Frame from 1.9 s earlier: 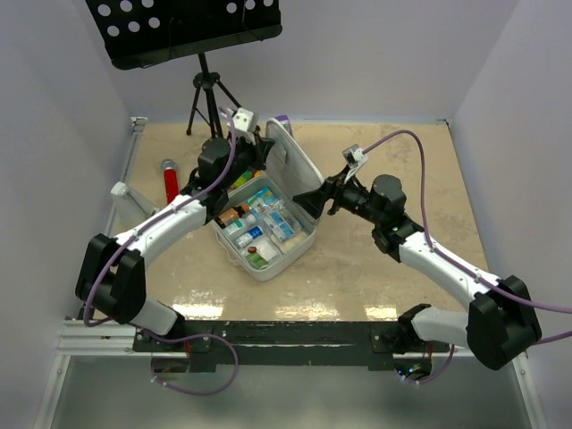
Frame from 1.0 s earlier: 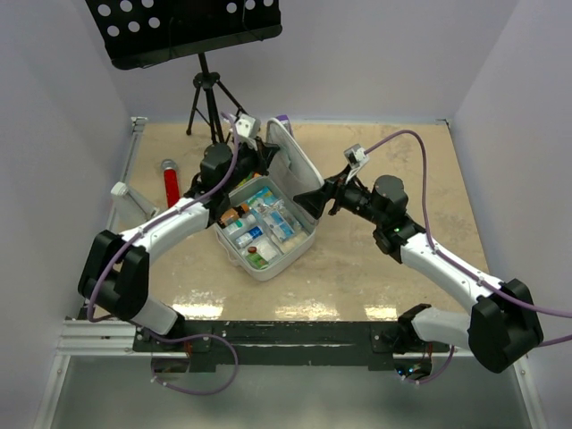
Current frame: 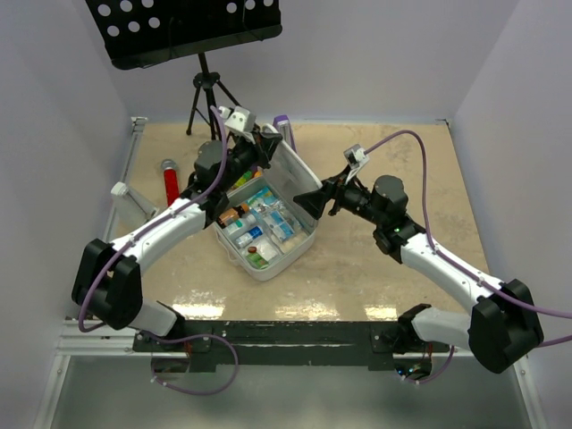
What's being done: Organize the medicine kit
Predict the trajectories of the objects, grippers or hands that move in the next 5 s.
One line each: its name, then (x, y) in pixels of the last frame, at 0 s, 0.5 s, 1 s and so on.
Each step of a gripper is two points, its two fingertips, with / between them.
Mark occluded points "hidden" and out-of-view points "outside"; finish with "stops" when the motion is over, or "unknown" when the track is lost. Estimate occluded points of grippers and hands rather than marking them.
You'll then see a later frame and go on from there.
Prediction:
white medicine kit case: (267, 209) (267, 208) (268, 208) (270, 206) (269, 207) (266, 209) (263, 223) (262, 227) (262, 227) (267, 228) (275, 236)
robot's left gripper: (282, 137)/(282, 137) (266, 149)/(266, 149) (267, 157)/(267, 157) (291, 151)/(291, 151) (282, 154)/(286, 157) (213, 165)/(242, 164) (179, 196)/(209, 186) (193, 207)/(221, 196) (211, 221)/(234, 213) (221, 220)/(241, 215) (240, 205)/(264, 203)
robot's right gripper: (294, 197)/(311, 185) (296, 188)/(307, 182) (299, 183)/(307, 180) (298, 186)/(308, 181) (295, 189)/(313, 181) (288, 185)/(305, 174) (286, 198)/(305, 182) (293, 222)/(312, 215) (295, 208)/(315, 205) (294, 235)/(310, 230) (298, 251)/(318, 245)

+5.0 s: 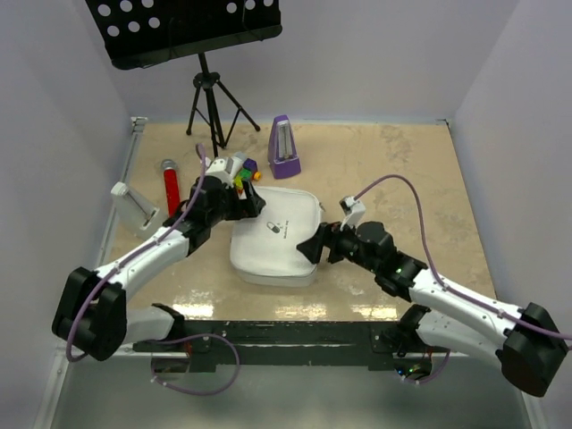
white medicine kit case: (276, 237) (276, 237) (276, 237) (277, 240) (277, 242) (277, 242) (275, 238) (273, 235) (273, 234) (272, 228) (270, 220)
robot's left gripper: (238, 203)/(263, 202) (232, 239)/(245, 237) (249, 262)/(261, 262) (250, 240)/(264, 238) (241, 201)/(264, 198) (214, 257)/(234, 248) (233, 256)/(250, 249) (219, 220)/(235, 214) (216, 220)/(236, 213) (230, 242)/(246, 236) (220, 215)/(238, 208)
robot's right gripper: (297, 246)/(318, 240) (302, 178)/(324, 179) (290, 193)/(309, 189) (312, 214)/(324, 213) (319, 230)/(338, 229) (300, 197)/(321, 196) (308, 218)/(320, 217) (304, 228)/(320, 226) (312, 223)/(330, 221) (305, 235)/(319, 234) (298, 230)/(318, 227)

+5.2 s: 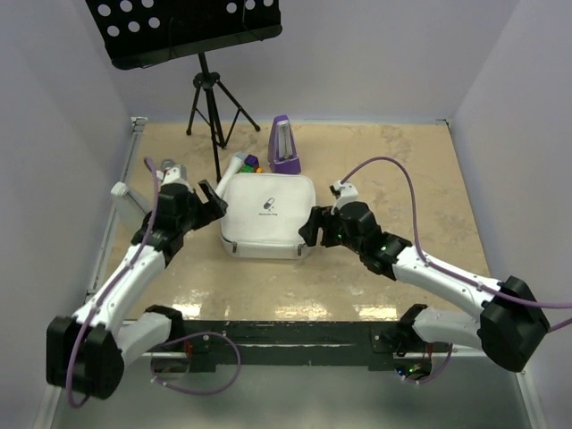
white medicine kit case: (268, 216) (268, 216) (268, 216) (268, 216) (268, 216) (263, 216) (254, 216) stops
robot's left gripper: (202, 214)/(226, 204) (251, 219)/(270, 214) (259, 221)/(275, 217) (258, 219)/(274, 217) (238, 221)/(260, 219) (223, 234)/(247, 230) (222, 231)/(246, 228) (198, 209)/(225, 202) (200, 213)/(226, 207) (204, 215)/(229, 210) (206, 216)/(230, 211)
robot's right gripper: (300, 231)/(321, 227) (292, 243)/(314, 239) (300, 244)/(317, 242) (310, 246)/(327, 245) (303, 225)/(328, 226) (295, 226)/(309, 226) (279, 234)/(299, 231) (280, 262)/(299, 255) (279, 255)/(295, 250) (279, 253)/(291, 249) (284, 253)/(286, 252)

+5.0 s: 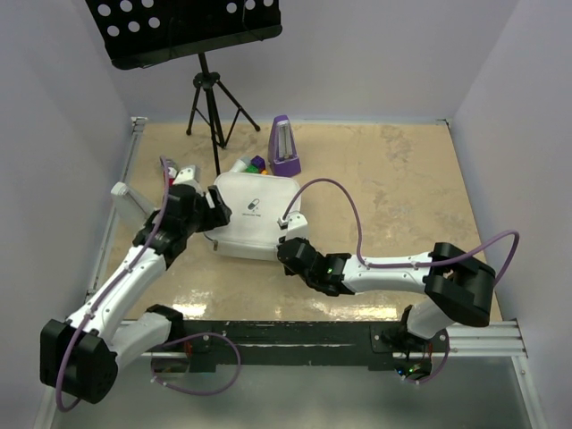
white medicine kit case: (254, 216) (254, 216) (252, 218) (268, 215) (281, 214) (279, 215) (282, 218) (286, 219) (285, 220) (285, 222) (291, 223)
colorful toy block car: (253, 172) (253, 171) (256, 169) (259, 164) stops
robot's left gripper: (207, 216)/(229, 211) (221, 244)/(242, 238) (222, 249)/(243, 242) (231, 235)/(252, 231) (227, 220)/(253, 217) (234, 239)/(258, 235) (240, 235)/(259, 232) (240, 232)/(261, 230) (220, 212)/(249, 211) (225, 237)/(251, 234) (235, 228)/(254, 225)
robot's right gripper: (284, 253)/(286, 252) (276, 257)/(279, 256) (274, 265)/(274, 265) (282, 265)/(282, 265) (256, 268)/(257, 268) (260, 269)/(260, 268) (289, 264)/(289, 264) (313, 255)/(313, 255) (264, 266)/(265, 266) (258, 267)/(258, 267) (279, 275)/(279, 275)

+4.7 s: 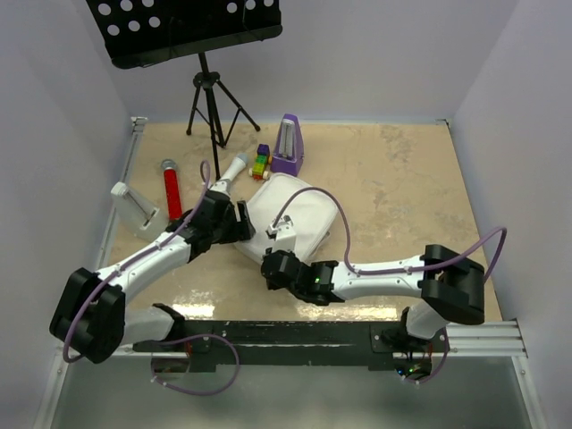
white medicine kit case: (287, 223) (295, 223) (292, 219) (289, 219) (286, 220) (292, 217) (298, 214) (293, 215) (278, 225) (273, 228) (274, 228)
robot's left gripper: (230, 233)/(252, 230) (238, 226)/(257, 223) (224, 224)/(252, 220) (219, 238)/(247, 232) (236, 236)/(256, 232) (248, 234)/(261, 232) (249, 230)/(263, 228) (225, 224)/(250, 221) (215, 252)/(238, 245) (223, 263)/(240, 256) (225, 267)/(242, 259)
robot's right gripper: (265, 271)/(266, 271) (297, 278)/(297, 278) (290, 277)/(291, 277) (245, 268)/(246, 268) (263, 272)/(263, 271) (290, 267)/(290, 267) (322, 244)/(322, 244) (301, 252)/(301, 252) (249, 262)/(250, 262) stops

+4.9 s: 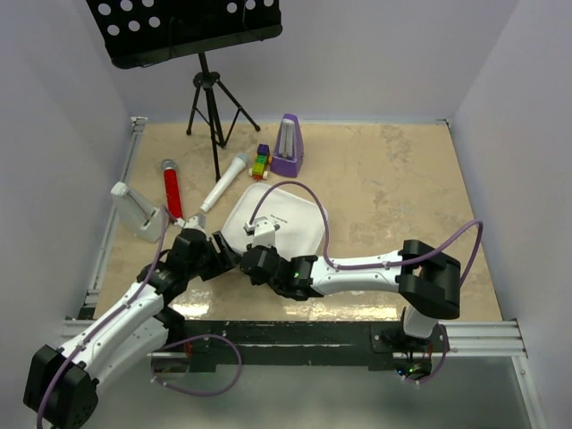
white medicine kit case: (273, 228) (275, 227) (278, 226) (282, 223) (282, 218) (278, 212) (278, 209) (278, 209) (277, 211) (277, 213) (282, 211)
robot's left gripper: (224, 267)/(241, 259) (232, 264)/(242, 259) (238, 251)/(238, 251) (236, 242)/(236, 242) (217, 235)/(240, 229) (223, 250)/(246, 242) (220, 247)/(242, 238) (216, 239)/(239, 229) (222, 237)/(236, 231) (233, 230)/(233, 230) (234, 221)/(234, 221)
robot's right gripper: (252, 264)/(252, 264) (252, 264)/(252, 264) (277, 273)/(277, 273) (297, 273)/(298, 273) (295, 269)/(296, 269) (268, 261)/(269, 261) (265, 260)/(265, 260) (264, 259)/(264, 259) (263, 260)/(264, 260) (279, 261)/(280, 261) (324, 244)/(324, 245)

